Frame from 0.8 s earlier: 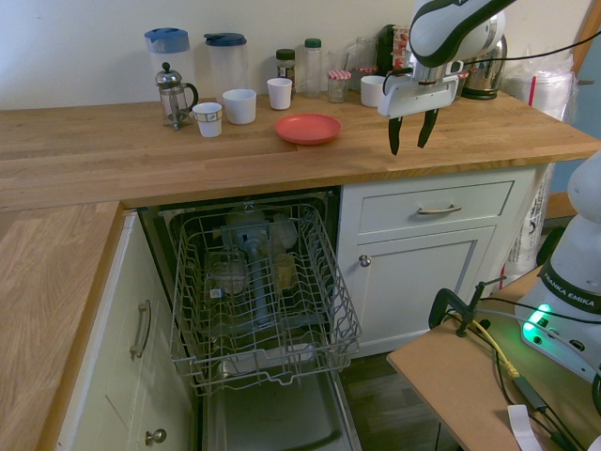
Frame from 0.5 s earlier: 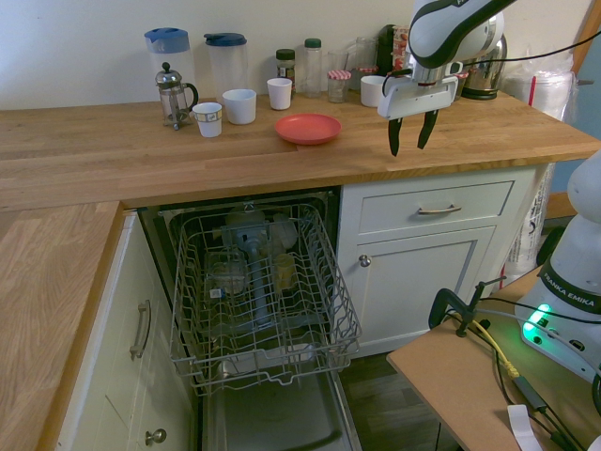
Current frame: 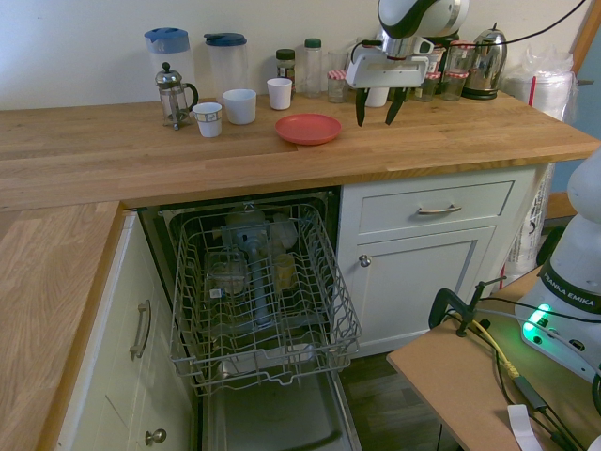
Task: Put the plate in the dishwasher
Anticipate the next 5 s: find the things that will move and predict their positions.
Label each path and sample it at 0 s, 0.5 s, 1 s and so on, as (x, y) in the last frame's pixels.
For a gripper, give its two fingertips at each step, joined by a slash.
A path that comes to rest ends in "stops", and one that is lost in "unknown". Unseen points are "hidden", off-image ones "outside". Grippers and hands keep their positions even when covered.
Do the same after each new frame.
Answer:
red plate: (308, 129) (308, 129) (308, 129) (308, 129) (308, 129) (307, 129) (306, 129) (309, 124) (316, 101) (308, 116) (301, 130)
robot gripper: (361, 126)/(388, 125) (341, 118)/(369, 121) (327, 120)/(354, 126) (319, 124)/(344, 132) (321, 126)/(341, 132) (325, 128)/(338, 130) (329, 129)/(336, 130) (337, 120)/(339, 120) (346, 97)/(348, 95) (332, 98)/(335, 96) (322, 102)/(324, 99)

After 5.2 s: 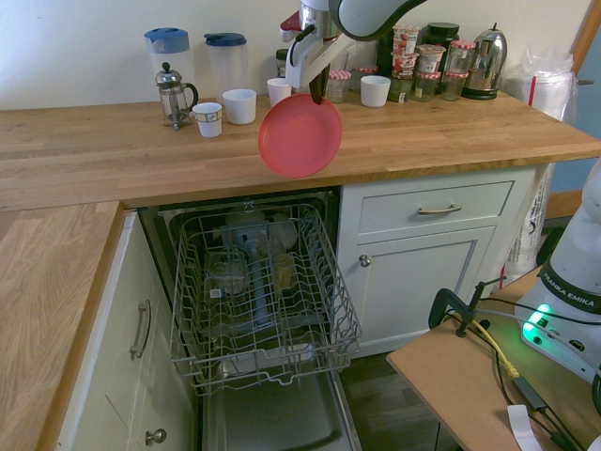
red plate: (300, 135) (280, 160) (250, 211) (242, 236) (236, 257) (231, 279) (233, 295) (235, 303) (233, 307) stops
robot gripper: (318, 104)/(320, 101) (285, 119)/(286, 116) (231, 179)/(233, 175) (217, 208)/(218, 204) (209, 231)/(210, 227) (201, 255)/(202, 251) (199, 273)/(201, 269) (201, 282)/(202, 278) (200, 289)/(199, 277) (195, 295)/(192, 276) (184, 302)/(182, 276)

